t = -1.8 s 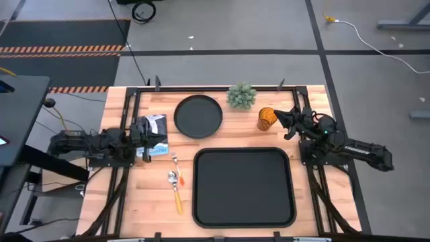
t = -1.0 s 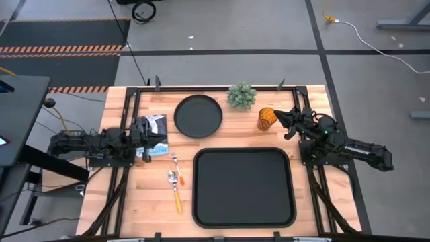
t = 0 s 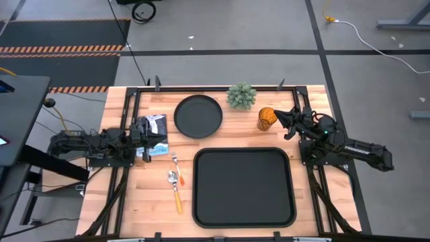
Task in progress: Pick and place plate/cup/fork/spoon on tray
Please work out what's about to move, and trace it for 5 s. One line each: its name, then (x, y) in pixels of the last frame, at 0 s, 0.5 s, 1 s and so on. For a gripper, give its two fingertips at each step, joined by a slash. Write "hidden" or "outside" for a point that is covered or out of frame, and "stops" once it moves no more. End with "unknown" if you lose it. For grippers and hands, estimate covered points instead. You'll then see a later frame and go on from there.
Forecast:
amber plastic cup: (267, 119) (267, 119) (267, 119) (267, 119) (267, 119) (267, 119) (267, 119) (267, 119) (267, 119) (264, 121) (258, 125)
robot's left gripper: (167, 137)/(167, 137) (161, 130)/(161, 130) (168, 131)/(168, 131) (180, 132)/(180, 133) (196, 121)/(196, 121) (214, 113)/(214, 115) (220, 118)/(221, 122) (233, 122)/(235, 129) (244, 120)/(245, 130) (250, 123)/(249, 131) (252, 128)/(250, 136)
robot's right gripper: (274, 111)/(274, 111) (274, 111)/(274, 111) (276, 110)/(276, 109) (278, 107)/(278, 106) (278, 104)/(279, 104) (276, 105)/(276, 105) (284, 96)/(284, 96) (281, 100)/(281, 100) (276, 109)/(276, 109) (270, 114)/(270, 114) (263, 120)/(263, 120)

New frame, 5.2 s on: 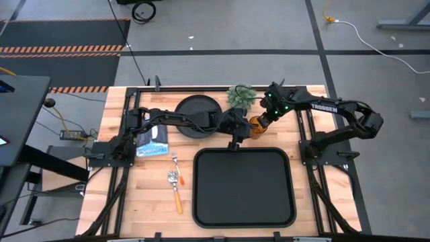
amber plastic cup: (256, 127) (254, 129) (255, 133) (257, 136) (258, 140) (260, 159) (260, 167) (265, 163) (267, 163) (270, 159) (270, 159)
robot's left gripper: (253, 128)/(251, 136) (250, 131)/(248, 138) (247, 130)/(246, 134) (245, 133)/(245, 133) (256, 140)/(255, 141) (259, 164)/(259, 164) (258, 171)/(258, 172) (263, 165)/(260, 171) (264, 163)/(259, 167) (266, 158)/(261, 161) (259, 148)/(256, 153)
robot's right gripper: (260, 122)/(260, 122) (257, 123)/(257, 123) (255, 123)/(255, 123) (255, 123)/(255, 123) (265, 115)/(265, 115) (269, 111)/(269, 111) stops

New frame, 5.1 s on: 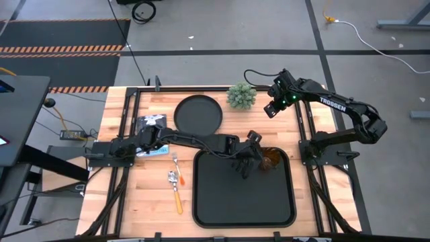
robot's left gripper: (257, 149)/(254, 155) (259, 160)/(257, 166) (264, 158)/(263, 164) (260, 154)/(259, 160) (246, 153)/(245, 155) (231, 144)/(231, 145) (211, 128)/(211, 129) (199, 119)/(200, 120) (187, 111)/(188, 112) (180, 109)/(183, 111) (177, 110)/(181, 113)
robot's right gripper: (267, 110)/(267, 110) (266, 110)/(266, 110) (266, 110)/(266, 110) (266, 110)/(266, 110) (257, 109)/(257, 109) (247, 108)/(247, 108) (238, 110)/(238, 110) (226, 117)/(226, 117) (222, 115)/(222, 115) (221, 118)/(222, 115) (220, 129)/(219, 125)

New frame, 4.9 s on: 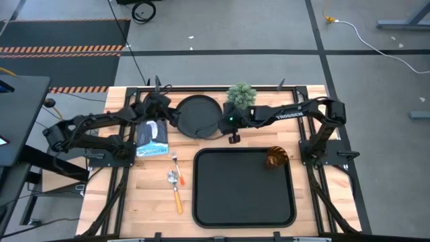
round black plate: (198, 116) (198, 116) (198, 116) (198, 116) (198, 116) (198, 116) (198, 116) (196, 119) (195, 122) (194, 123) (196, 130)
robot's left gripper: (177, 110)/(181, 113) (175, 115)/(179, 119) (172, 114)/(177, 116) (170, 113)/(176, 115) (171, 114)/(176, 116) (171, 115)/(176, 117) (172, 116)/(176, 117) (172, 116)/(175, 118) (172, 117)/(174, 119) (174, 117)/(174, 117) (177, 118)/(177, 118)
robot's right gripper: (221, 127)/(220, 122) (219, 128)/(217, 123) (221, 118)/(223, 114) (222, 116)/(225, 113) (222, 116)/(225, 115) (220, 117)/(224, 116) (219, 119)/(223, 118) (217, 119)/(220, 118) stops

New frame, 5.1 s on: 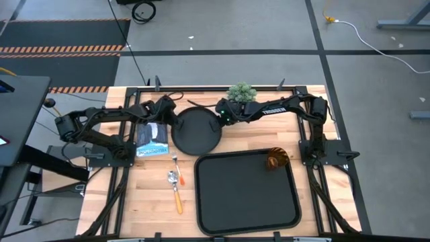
round black plate: (196, 131) (200, 136) (203, 140) (211, 154) (223, 172) (237, 188) (245, 193) (247, 194) (247, 194) (247, 195) (250, 197)
robot's left gripper: (178, 118)/(178, 118) (178, 115)/(179, 115) (185, 118)/(185, 118) (195, 133)/(195, 133) (212, 151)/(212, 151) (224, 164)/(224, 164) (231, 168)/(231, 168) (233, 166)/(234, 170) (227, 160)/(229, 165) (227, 163)/(228, 167) (231, 168)/(232, 172)
robot's right gripper: (215, 122)/(218, 120) (216, 116)/(220, 114) (226, 115)/(229, 111) (240, 114)/(244, 110) (246, 121)/(249, 116) (252, 125)/(255, 120) stops

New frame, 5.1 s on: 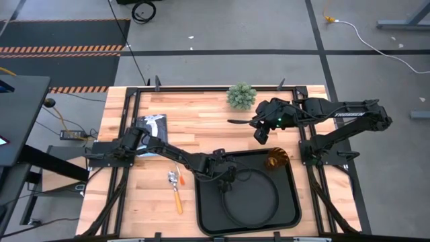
robot's left gripper: (231, 168)/(232, 173) (211, 158)/(212, 162) (205, 153)/(205, 157) (202, 145)/(203, 149) (204, 150)/(206, 154) (197, 163)/(201, 166) (192, 166)/(197, 168) (200, 163)/(204, 164) (185, 163)/(189, 163) (168, 162)/(173, 162) (172, 167)/(178, 167)
robot's right gripper: (250, 125)/(253, 120) (250, 125)/(252, 120) (248, 124)/(251, 119) (248, 124)/(251, 119) (245, 119)/(247, 113) (243, 118)/(245, 112) (251, 112)/(254, 106) (247, 118)/(249, 112) (246, 120)/(248, 114) stops

